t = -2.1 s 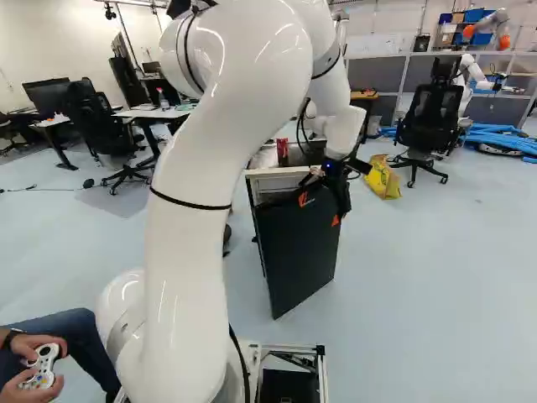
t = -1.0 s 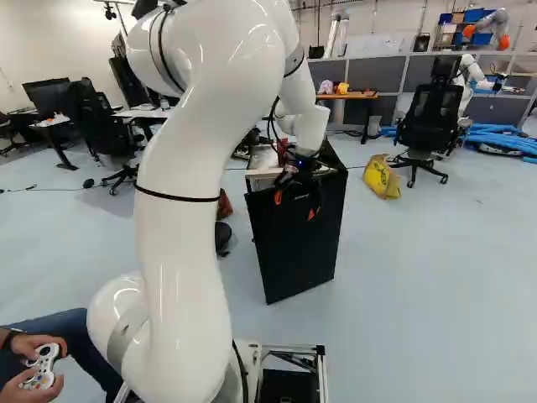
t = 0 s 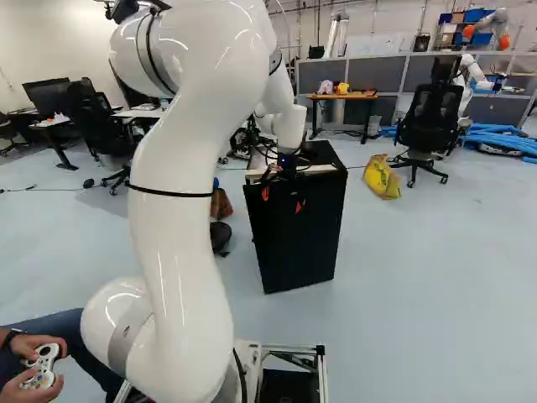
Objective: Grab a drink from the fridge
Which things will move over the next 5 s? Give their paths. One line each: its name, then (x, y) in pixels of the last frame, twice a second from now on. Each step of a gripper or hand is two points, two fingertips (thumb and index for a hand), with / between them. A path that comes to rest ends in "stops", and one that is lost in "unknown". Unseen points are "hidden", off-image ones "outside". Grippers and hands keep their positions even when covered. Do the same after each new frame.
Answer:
robot gripper: (265, 199)/(298, 212) (262, 196)/(295, 207) (261, 194)/(293, 204) (263, 192)/(294, 202) (265, 190)/(296, 200) (265, 190)/(296, 199) (264, 190)/(296, 200) (263, 190)/(295, 201) (263, 183)/(297, 192) (267, 169)/(302, 176) (270, 153)/(304, 157)

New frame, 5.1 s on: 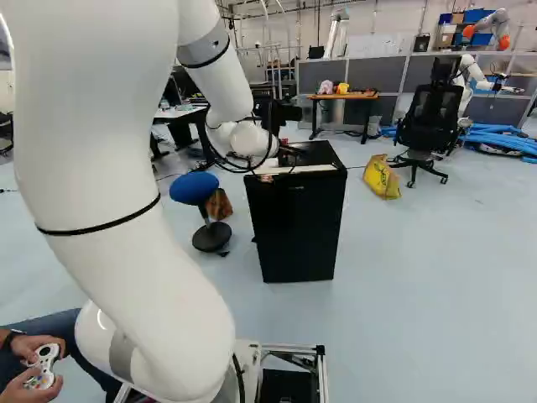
hand on the left: (40, 369)/(60, 378) (40, 369)/(60, 378) (39, 370)/(60, 377) (39, 371)/(60, 377) (39, 370)/(60, 377) (39, 370)/(60, 377) (37, 371)/(60, 377) (36, 372)/(60, 377) (36, 373)/(60, 377) (36, 377)/(60, 377) (35, 381)/(60, 377)

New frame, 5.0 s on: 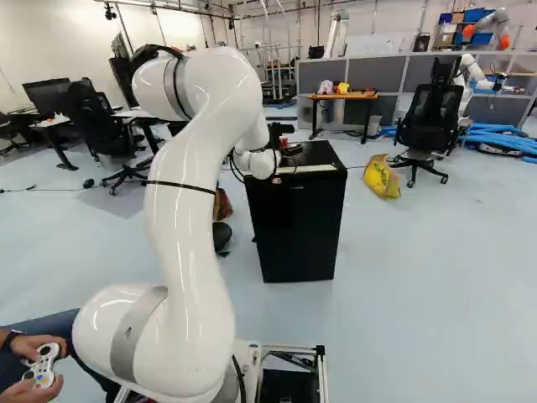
red drink can: (282, 150) (284, 150) (284, 146) (283, 143) (283, 139) (283, 136) (281, 137) (278, 139) (271, 144) (262, 156) (253, 168)
robot gripper: (271, 145)/(301, 148) (276, 147)/(294, 148) (276, 144)/(293, 145) (276, 140)/(293, 141) (276, 137)/(293, 138) (275, 133)/(293, 134) (274, 134)/(291, 135) (269, 136)/(288, 137) (263, 140)/(281, 141) (253, 152)/(273, 153) (244, 165)/(264, 165)
hand on the right: (38, 359)/(63, 354) (37, 359)/(63, 354) (37, 359)/(63, 355) (37, 360)/(62, 357) (38, 360)/(62, 359) (39, 360)/(61, 361) (43, 374)/(58, 382) outside outside outside outside

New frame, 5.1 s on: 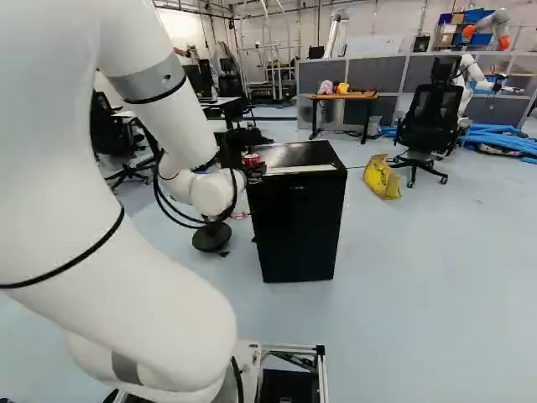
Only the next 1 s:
red drink can: (252, 170) (246, 186) (243, 197)
robot gripper: (242, 167)/(263, 168) (236, 181)/(257, 182) (232, 192)/(254, 193)

